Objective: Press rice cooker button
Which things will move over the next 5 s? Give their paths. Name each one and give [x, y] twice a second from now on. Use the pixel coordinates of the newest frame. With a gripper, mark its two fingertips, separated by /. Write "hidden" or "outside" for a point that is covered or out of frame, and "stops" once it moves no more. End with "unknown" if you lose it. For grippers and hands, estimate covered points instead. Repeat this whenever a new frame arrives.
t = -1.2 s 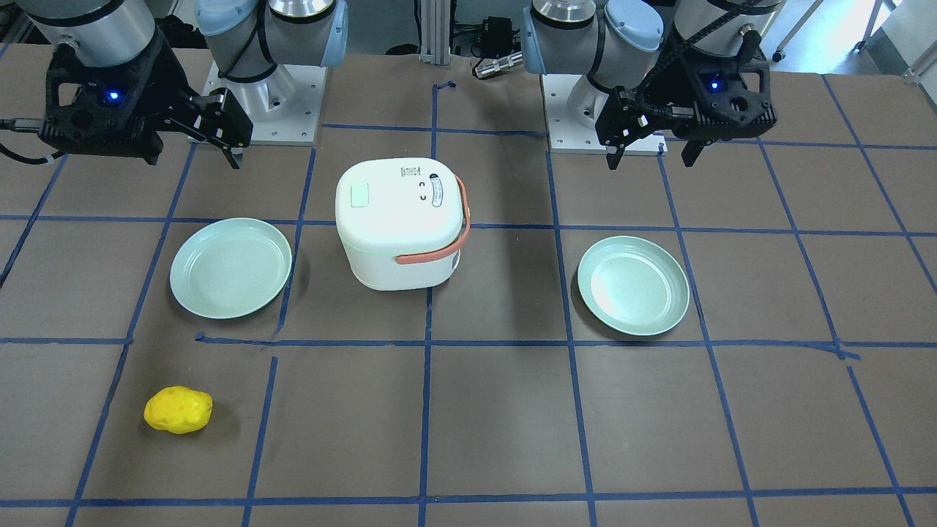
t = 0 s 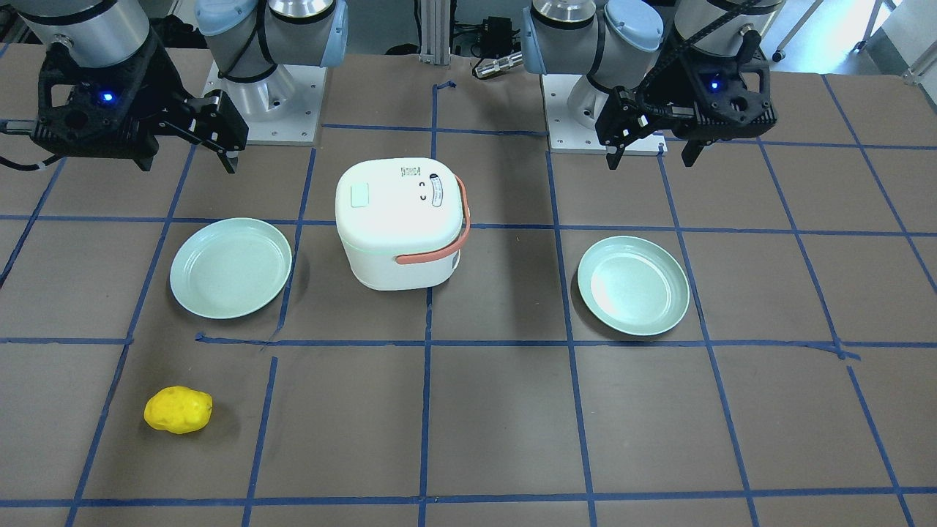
robot's right gripper: [231, 167]/[152, 164] [231, 167]/[151, 165] [233, 165]/[156, 162] [254, 164]/[208, 165] [279, 164]/[278, 164] [316, 167]/[316, 167] [341, 182]/[341, 182] [351, 188]/[351, 188] stops

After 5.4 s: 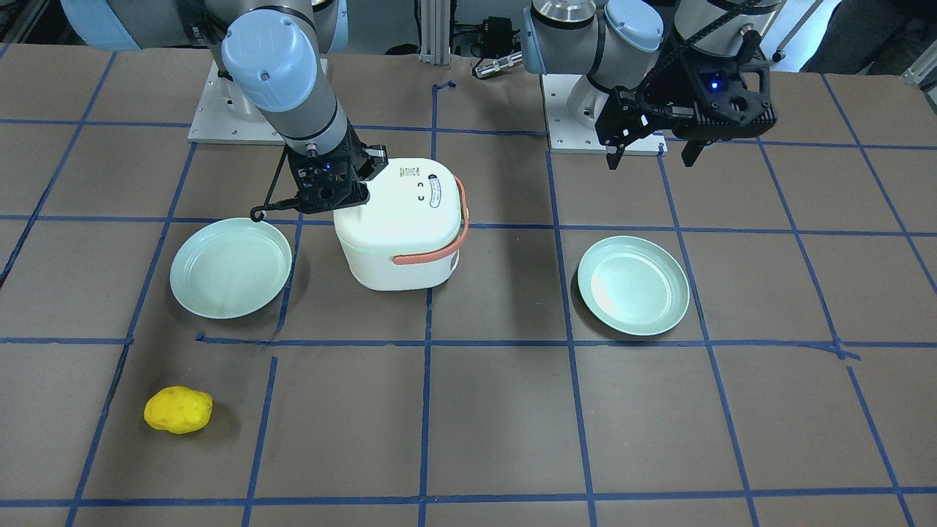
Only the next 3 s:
white rice cooker lid: [397, 199] [400, 191] [414, 179] [449, 158] stops
robot's right gripper: [357, 188]/[357, 188] [361, 186]/[361, 186] [353, 159]/[353, 159] [325, 144]/[280, 148] [264, 155]/[181, 162] [201, 166]/[116, 171] [197, 169]/[113, 170]

